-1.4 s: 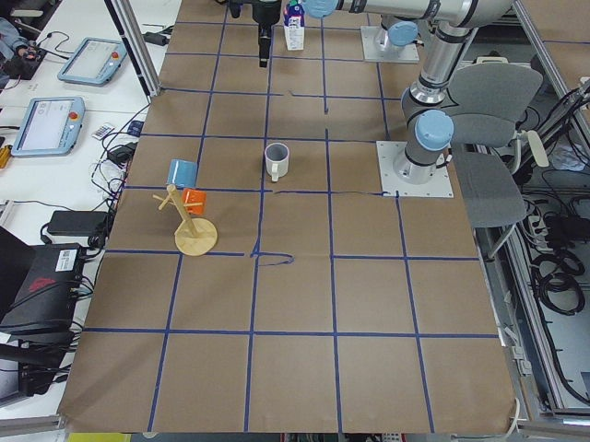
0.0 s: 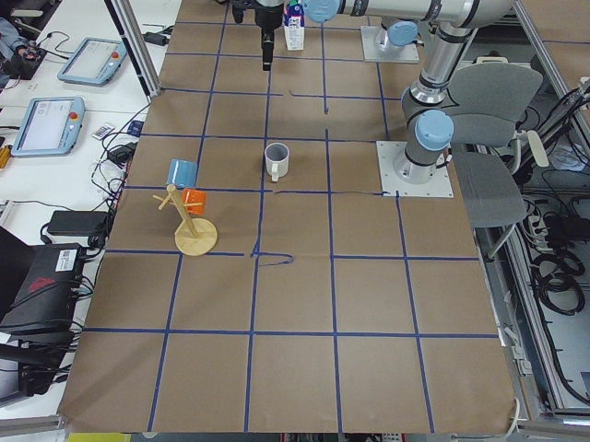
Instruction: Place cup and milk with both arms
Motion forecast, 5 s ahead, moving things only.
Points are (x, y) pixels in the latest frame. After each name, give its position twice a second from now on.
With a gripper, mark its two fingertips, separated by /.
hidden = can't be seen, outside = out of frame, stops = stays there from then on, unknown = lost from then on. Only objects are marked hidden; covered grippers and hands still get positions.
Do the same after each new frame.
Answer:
white mug: (277, 161) (277, 161) (277, 161) (277, 161) (277, 161) (277, 161) (277, 161) (275, 157) (272, 151) (256, 119) (244, 92)
left gripper: (266, 71)/(266, 66) (268, 71)/(268, 67) (270, 74)/(270, 70) (276, 82)/(276, 79) (278, 99)/(278, 95) (278, 124)/(278, 118) (278, 148)/(278, 142) (275, 149)/(275, 144) (272, 142)/(272, 138) (256, 110)/(256, 106) (244, 83)/(244, 80)

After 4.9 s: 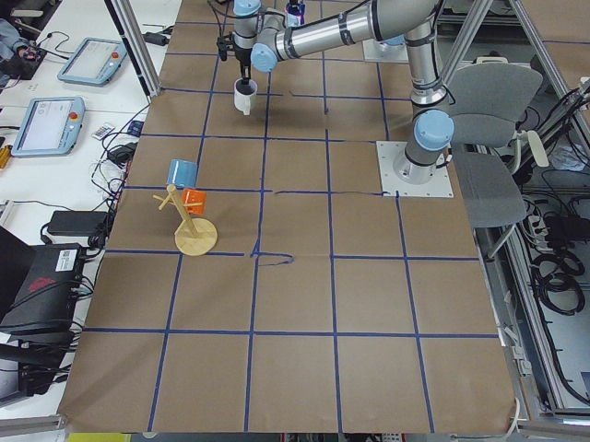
white mug: (245, 96) (240, 83) stops
blue and white milk carton: (295, 24) (292, 22) (284, 22) (272, 23) (261, 24) (253, 32) (247, 43) (242, 52) stops
left gripper: (245, 87)/(245, 84) (239, 74)/(239, 71) (238, 68)/(238, 64) (239, 67)/(239, 63) (240, 66)/(240, 61) (246, 68)/(246, 64) (254, 72)/(254, 68) (261, 75)/(261, 71) (264, 74)/(264, 70) stops
right gripper: (294, 6)/(294, 3) (291, 4)/(291, 1) (284, 3)/(284, 1) (272, 4)/(272, 2) (260, 5)/(260, 3) (252, 13)/(252, 10) (246, 25)/(246, 21) (240, 34)/(240, 30) (238, 34)/(238, 30) stops

